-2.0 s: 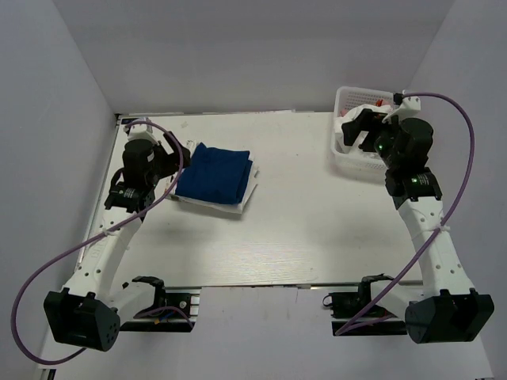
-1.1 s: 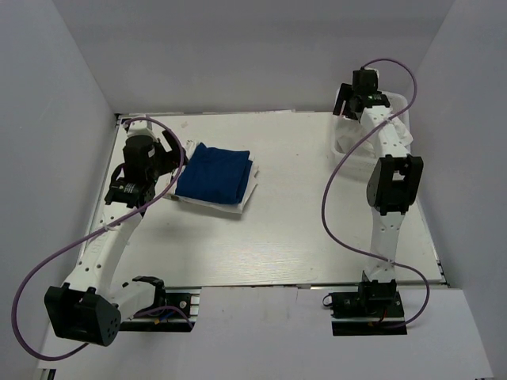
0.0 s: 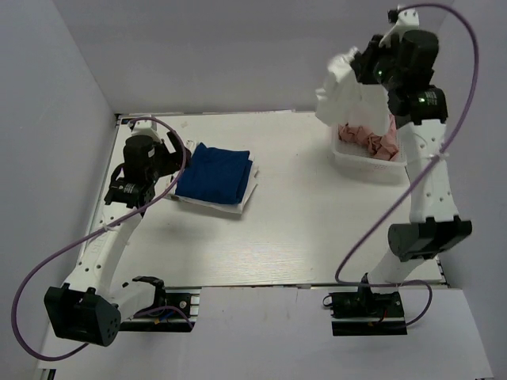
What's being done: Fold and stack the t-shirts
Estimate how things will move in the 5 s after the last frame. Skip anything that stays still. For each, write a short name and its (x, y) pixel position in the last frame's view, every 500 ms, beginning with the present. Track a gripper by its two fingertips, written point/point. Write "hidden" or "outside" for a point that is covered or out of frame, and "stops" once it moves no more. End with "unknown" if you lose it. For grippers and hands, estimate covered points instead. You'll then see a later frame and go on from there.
white t-shirt with black print: (350, 95) (252, 149) (246, 206) (244, 206) (246, 203) (258, 199) (268, 199) stops
stack of folded t-shirts with blue top: (215, 177) (215, 177) (214, 177) (213, 175) (208, 169) (192, 163) (179, 159) (178, 158) (170, 148) (154, 135) (148, 133)
robot's left gripper: (164, 159)/(189, 152) (170, 161)/(195, 155) (173, 168)/(197, 161) (192, 180)/(213, 173) (186, 171)/(206, 160) (148, 173)/(165, 157) (136, 161)/(155, 146) (165, 170)/(186, 159) (144, 151)/(165, 142) (128, 139)/(148, 129) (167, 134)/(188, 125)
robot's right gripper: (353, 63)/(353, 63) (305, 101)/(321, 94) (306, 145)/(327, 145) (267, 179)/(284, 178) (267, 192)/(284, 195) (287, 190)/(305, 195) (294, 191)/(315, 194) (293, 194)/(313, 196) (295, 198)/(316, 200) (295, 192)/(316, 195) (300, 196)/(321, 198)

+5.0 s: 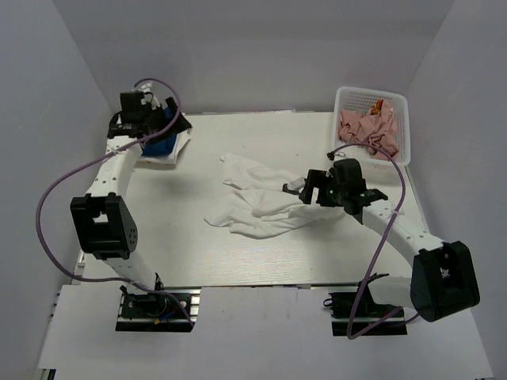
white t-shirt with black print: (268, 199) (268, 199) (268, 199) (268, 199) (266, 193) (269, 138) (253, 184) (220, 273) stops
robot's left gripper: (168, 134)/(188, 125) (214, 167)/(235, 162) (230, 162)/(230, 162) (232, 157)/(232, 157) (231, 137)/(231, 137) (194, 94)/(194, 94) (92, 90)/(92, 90) (149, 168)/(171, 156) (142, 178)/(165, 161) (150, 182)/(174, 167) (151, 178)/(175, 164)
robot's right gripper: (300, 196)/(321, 198) (301, 202)/(323, 204) (304, 195)/(327, 200) (316, 191)/(337, 196) (333, 199)/(334, 199) (346, 136)/(346, 136) (394, 117)/(398, 116) (303, 163)/(325, 163) (264, 231)/(283, 222) (260, 230)/(260, 230) (257, 223)/(275, 213)

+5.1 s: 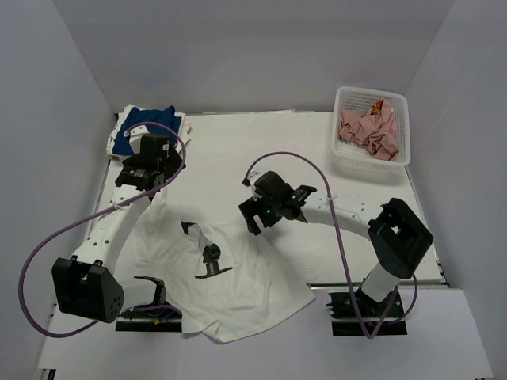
white t-shirt with black print: (218, 275) (233, 251) (259, 212) (265, 202) (265, 202) (264, 199) (240, 187) (218, 190) (221, 211) (232, 217) (240, 216)
robot's left gripper: (151, 177)/(175, 163) (148, 176)/(172, 161) (152, 182)/(176, 169) (153, 182)/(175, 169) (165, 182)/(184, 170) (174, 176)/(174, 176) (149, 130)/(149, 130) (76, 102)/(76, 102) (86, 93)/(86, 93) (176, 139)/(191, 131) (181, 149)/(202, 140)
robot's right gripper: (250, 229)/(268, 216) (257, 230)/(257, 230) (285, 164)/(289, 162) (261, 183)/(281, 169) (257, 253)/(273, 235) (274, 244)/(274, 244) (306, 178)/(306, 178) (354, 133)/(354, 133) (341, 114)/(341, 114) (297, 131)/(319, 125) (283, 155)/(306, 148)

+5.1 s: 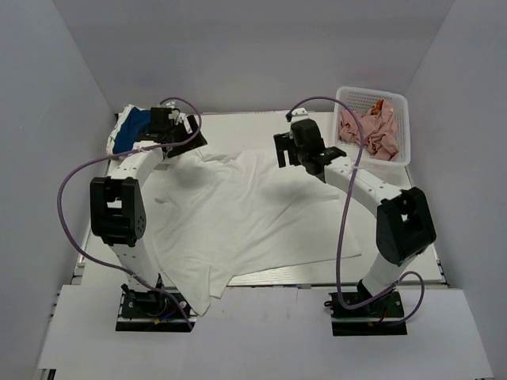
white t-shirt with black print: (242, 216) (242, 216) (242, 213) (242, 212) (242, 212) (242, 207) (242, 195) (242, 188) stops
robot's left gripper: (185, 150)/(206, 143) (199, 153)/(219, 146) (214, 132)/(230, 123) (211, 125)/(228, 117) (197, 162)/(218, 157) (188, 158)/(209, 152) (186, 142)/(205, 136) (188, 142)/(208, 137) (163, 205)/(183, 188) (170, 270)/(186, 248) (178, 258)/(178, 258)
robot's right gripper: (281, 157)/(304, 151) (284, 179)/(306, 174) (293, 175)/(315, 173) (291, 170)/(313, 167) (297, 188)/(319, 185) (293, 187)/(315, 184) (289, 175)/(310, 172) (290, 162)/(312, 159) (298, 191)/(321, 191) (306, 202)/(329, 207) (312, 216)/(335, 222)

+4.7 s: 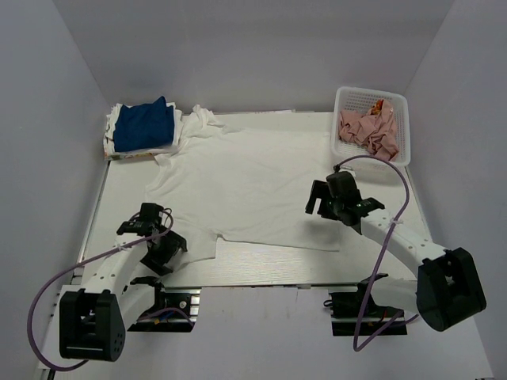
white t-shirt with black print: (242, 188) (242, 188) (242, 188) (243, 186) (245, 178) (242, 162) (242, 162) (242, 162) (242, 163) (242, 165) (242, 170)
robot's left gripper: (172, 270)/(185, 251) (178, 257)/(178, 257) (177, 250)/(177, 250) (179, 232)/(179, 232) (186, 185)/(186, 185) (176, 152)/(192, 136) (181, 167)/(200, 153) (196, 167)/(214, 155) (212, 130)/(227, 119) (197, 134)/(216, 127) (179, 174)/(199, 165)
robot's right gripper: (307, 207)/(330, 212) (313, 221)/(337, 228) (315, 241)/(338, 248) (324, 241)/(325, 242) (318, 201)/(318, 201) (315, 151)/(335, 158) (293, 164)/(314, 166) (285, 180)/(305, 182) (287, 184)/(308, 186) (291, 183)/(313, 184) (297, 184)/(319, 185)

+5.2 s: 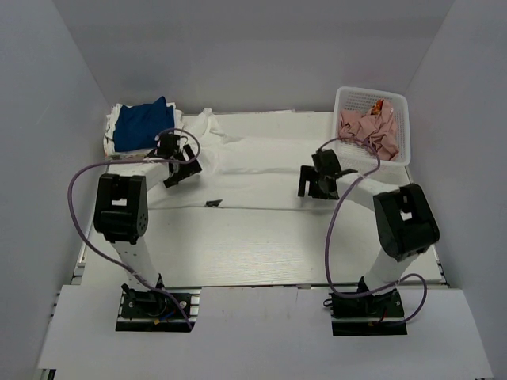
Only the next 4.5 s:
white t-shirt with black print: (242, 172) (242, 214) (238, 222) stops
robot's left gripper: (178, 183)/(198, 173) (168, 243)/(188, 225) (161, 176)/(181, 161) (164, 171)/(182, 161) (180, 161)/(182, 161) (177, 164)/(177, 164) (169, 153)/(169, 153) (169, 158)/(188, 152) (181, 164)/(181, 164) (177, 158)/(177, 158)
robot's right gripper: (302, 194)/(324, 196) (311, 228)/(334, 232) (302, 180)/(326, 185) (300, 158)/(322, 161) (299, 163)/(320, 164) (299, 164)/(320, 167) (312, 171)/(312, 171) (313, 167)/(313, 167) (313, 166)/(314, 166) (303, 166)/(320, 169)

